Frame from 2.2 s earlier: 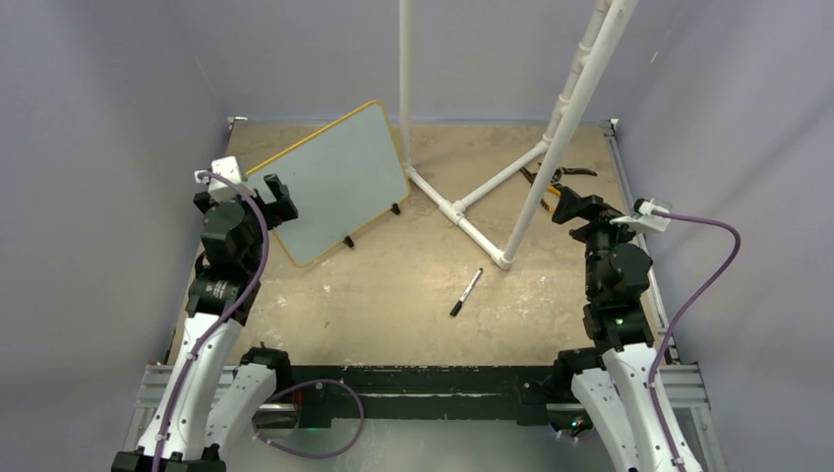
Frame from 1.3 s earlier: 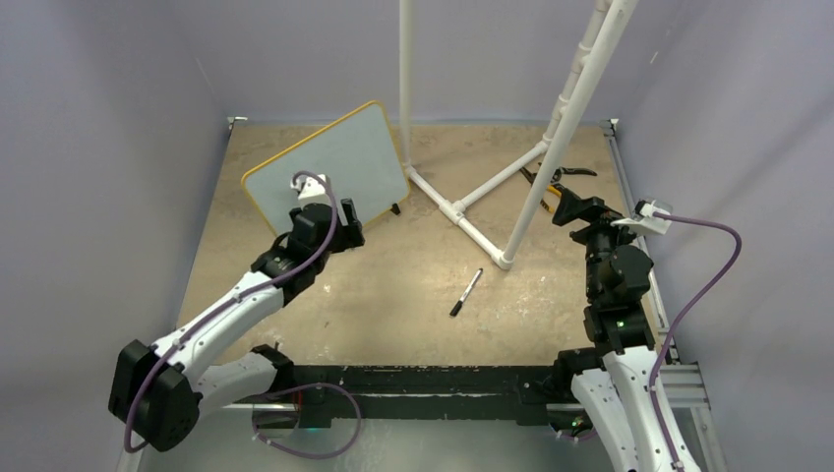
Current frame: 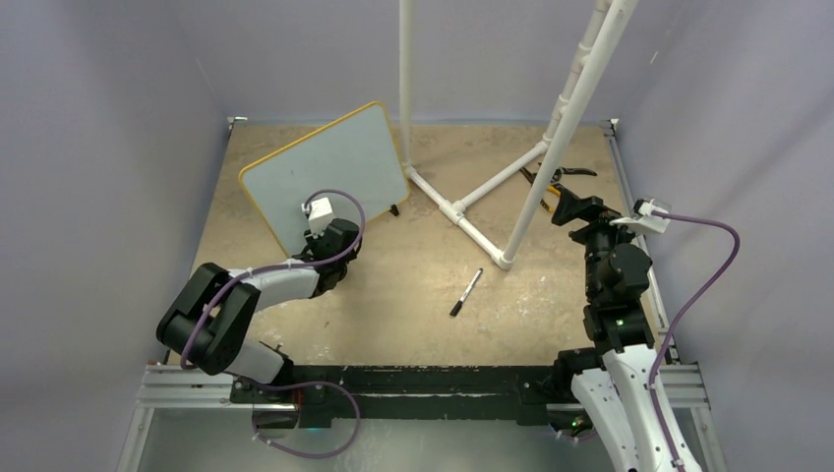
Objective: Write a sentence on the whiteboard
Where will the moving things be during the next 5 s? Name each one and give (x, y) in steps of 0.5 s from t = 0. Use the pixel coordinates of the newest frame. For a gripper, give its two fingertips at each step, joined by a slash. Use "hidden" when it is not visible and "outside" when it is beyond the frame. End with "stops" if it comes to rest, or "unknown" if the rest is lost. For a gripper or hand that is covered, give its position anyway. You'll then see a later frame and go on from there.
yellow-framed whiteboard: (330, 184) (331, 182) (330, 180) (330, 181) (327, 185) (325, 194) (332, 205) (348, 203) (364, 199) stops
robot's left gripper: (328, 248)/(342, 243) (334, 244)/(349, 238) (339, 240)/(356, 233) (325, 240)/(336, 234) (327, 236)/(331, 234) (327, 250)/(331, 248) (339, 260)/(343, 259) (357, 256)/(361, 255) (371, 253)/(380, 251) (385, 248)/(417, 249) (438, 288)/(466, 305)
robot's right gripper: (566, 189)/(601, 204) (565, 189)/(600, 204) (563, 190)/(599, 205) (563, 190)/(598, 204) (563, 190)/(598, 205) (564, 190)/(599, 205) (557, 192)/(592, 206) (543, 205)/(574, 216) (533, 223)/(562, 235) stops

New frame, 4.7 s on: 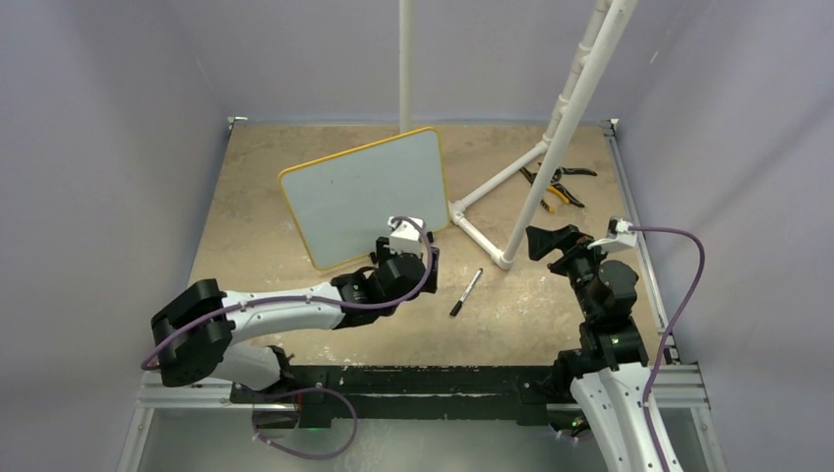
robot's left gripper: (405, 258)/(436, 265) (443, 301)/(469, 319) (456, 302)/(466, 309) (456, 305)/(460, 308) (439, 308)/(441, 309) (451, 297)/(452, 299) (453, 305)/(455, 307) (450, 302)/(459, 315) (451, 304)/(463, 323) (459, 312)/(462, 318) (456, 309)/(457, 313)
robot's right gripper: (530, 227)/(559, 237) (526, 227)/(556, 235) (524, 227)/(553, 234) (522, 227)/(551, 234) (516, 231)/(544, 236) (486, 261)/(504, 256) (477, 277)/(483, 271) (478, 280)/(479, 280) stops

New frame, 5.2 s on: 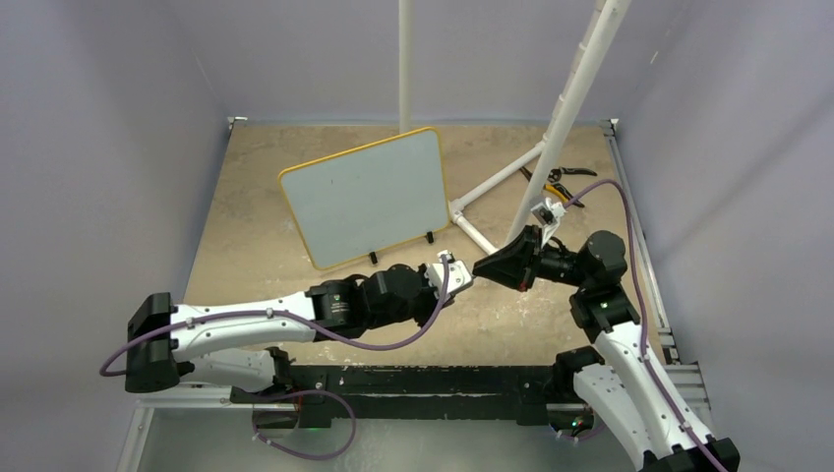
white marker pen: (464, 275) (461, 274) (460, 272) (460, 272) (464, 269) (466, 268) (467, 266) (469, 262) (470, 256) (478, 225) (498, 207)
robot's left gripper: (452, 296)/(454, 300) (441, 285)/(443, 289) (442, 283)/(443, 287) (442, 281)/(444, 285) (445, 279)/(447, 283) (448, 278)/(450, 282) (451, 274)/(453, 278) (455, 271)/(457, 275) (456, 275)/(458, 279) (408, 307)/(409, 311) (428, 286)/(431, 289)
robot's right gripper: (473, 266)/(473, 265) (471, 259)/(471, 259) (471, 257)/(471, 256) (472, 258)/(472, 257) (476, 255)/(476, 254) (478, 253)/(478, 252) (482, 250)/(482, 249) (486, 247)/(486, 246) (485, 242)/(485, 241) (500, 201)/(500, 200) (521, 192)/(522, 191)

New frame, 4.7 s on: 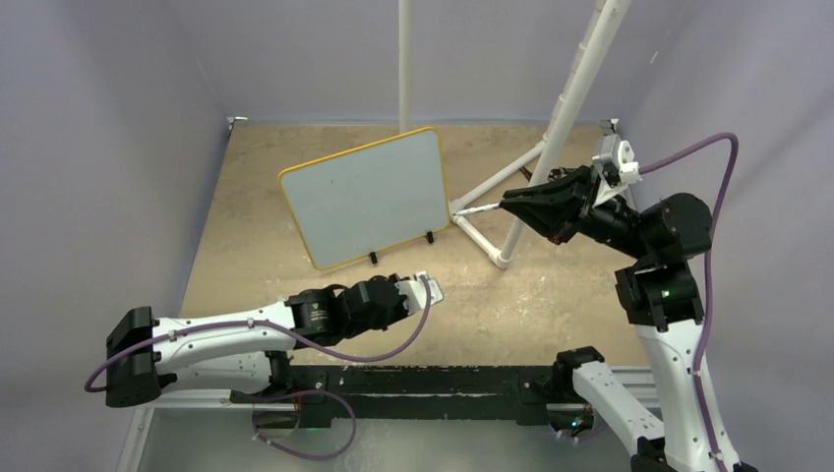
white marker pen: (483, 209) (507, 206) (510, 210) (506, 212) (490, 217) (469, 227) (459, 234) (457, 239) (456, 243) (455, 240) (453, 234)
robot's left gripper: (406, 295)/(407, 298) (437, 287)/(440, 290) (442, 288)/(445, 289) (439, 274)/(460, 284) (427, 259)/(446, 277) (436, 240)/(452, 264) (437, 247)/(447, 266) (445, 262)/(446, 266) (444, 272)/(445, 275) (443, 271)/(444, 274) (415, 238)/(433, 259)
robot's right gripper: (504, 196)/(505, 195) (523, 200)/(524, 199) (529, 208)/(530, 207) (524, 205)/(526, 204) (501, 210)/(502, 209) (469, 225)/(469, 224) (459, 235)/(460, 234) (454, 244)/(455, 240) (444, 258)/(447, 247) (442, 258)/(443, 257) (450, 233)/(451, 231)

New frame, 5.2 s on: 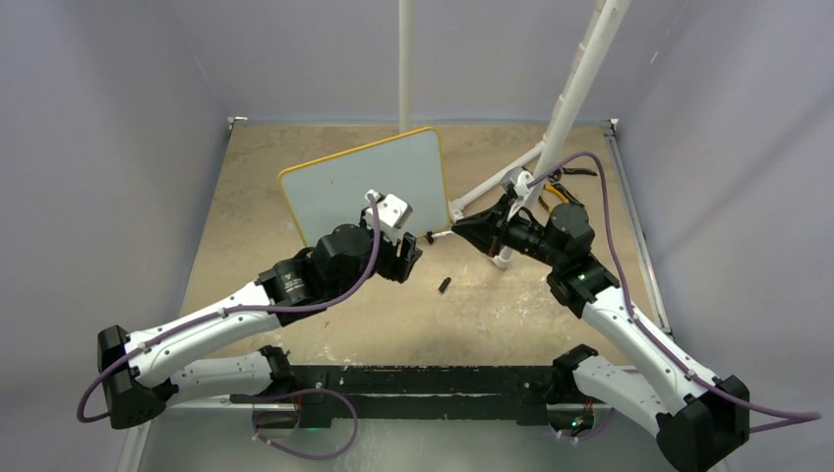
yellow-framed whiteboard: (370, 198) (370, 198) (370, 198) (370, 198) (370, 202) (377, 211) (394, 220) stops
white marker pen: (452, 232) (453, 231) (454, 231) (455, 231) (457, 234) (462, 239) (467, 247) (473, 248) (483, 232) (482, 221) (476, 218)
robot's left gripper: (399, 235)/(420, 250) (368, 268)/(388, 269) (369, 263)/(383, 260) (367, 260)/(377, 257) (369, 257)/(374, 255) (379, 272)/(384, 270) (396, 279)/(401, 278) (403, 288)/(424, 283) (402, 278)/(432, 279) (396, 193)/(428, 205) (311, 159)/(339, 161)
robot's right gripper: (454, 225)/(455, 223) (459, 222)/(460, 220) (459, 223)/(460, 222) (458, 224)/(459, 223) (461, 227)/(462, 226) (467, 234)/(468, 232) (474, 242)/(475, 240) (478, 244)/(479, 242) (496, 226)/(497, 224) (492, 214)/(493, 212) (483, 210)/(484, 208)

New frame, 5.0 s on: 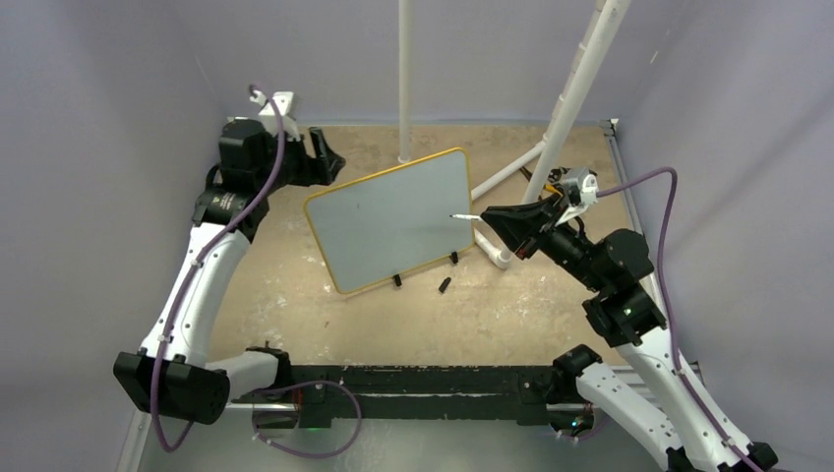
white marker pen: (476, 218) (468, 221) (468, 223) (469, 225) (469, 227) (468, 228) (444, 234) (420, 232) (394, 223) (372, 215) (365, 211)
robot's left gripper: (315, 157)/(344, 160) (293, 188)/(322, 188) (304, 221)/(333, 217) (324, 229)/(354, 225) (327, 228)/(357, 220) (337, 230)/(369, 223) (321, 226)/(356, 231) (315, 227)/(341, 233) (319, 222)/(333, 225) (326, 223)/(336, 225) (329, 225)/(336, 226)
robot's right gripper: (484, 210)/(485, 208) (473, 213)/(474, 211) (477, 218)/(478, 216) (477, 218)/(479, 216) (477, 220)/(478, 218) (477, 219)/(478, 218) (462, 223)/(463, 222) (416, 230)/(417, 228) (389, 223)/(390, 221) (374, 211)/(375, 209) (366, 206)/(368, 205)

